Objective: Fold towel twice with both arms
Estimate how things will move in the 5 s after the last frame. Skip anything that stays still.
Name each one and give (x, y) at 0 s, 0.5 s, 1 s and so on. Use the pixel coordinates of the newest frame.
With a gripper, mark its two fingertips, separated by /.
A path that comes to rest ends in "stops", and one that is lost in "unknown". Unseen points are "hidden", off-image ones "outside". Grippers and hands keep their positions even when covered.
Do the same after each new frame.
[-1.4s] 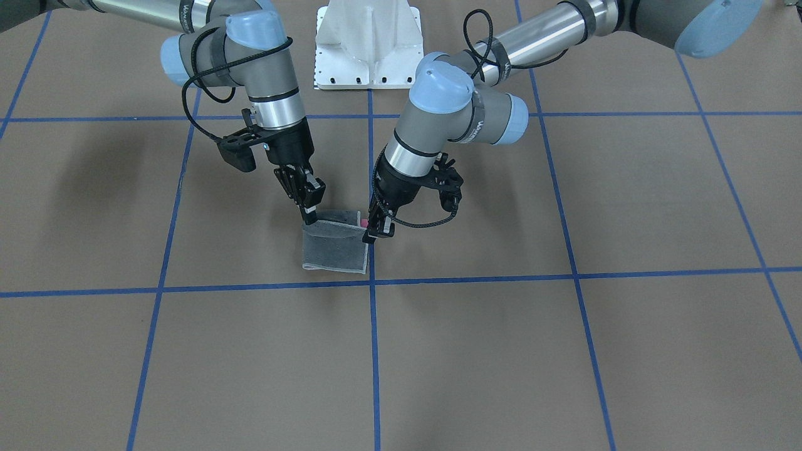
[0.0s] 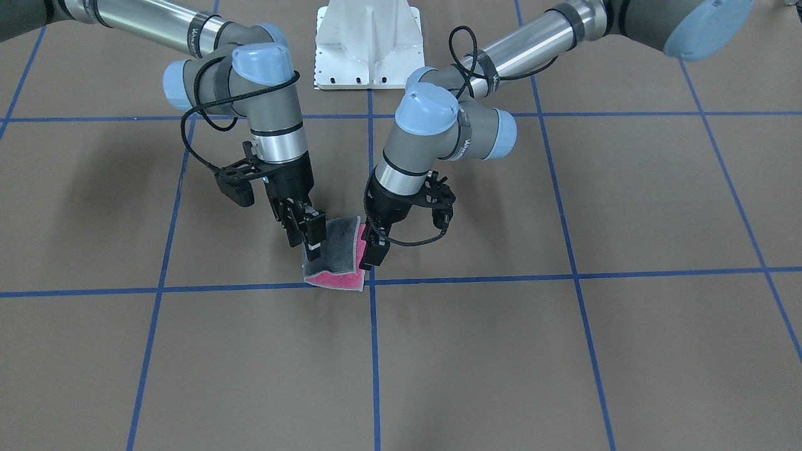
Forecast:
robot's left gripper: (365, 241)/(363, 270) (367, 224)/(351, 255) (420, 195)/(379, 210) (516, 201)/(469, 201) (654, 219)/(603, 210) (775, 199)/(722, 190) outside/(768, 165) outside outside stops
robot's right gripper: (313, 261)/(293, 246) (308, 256)/(271, 242) (244, 260)/(197, 258) (131, 283)/(76, 292) outside outside outside outside outside stops

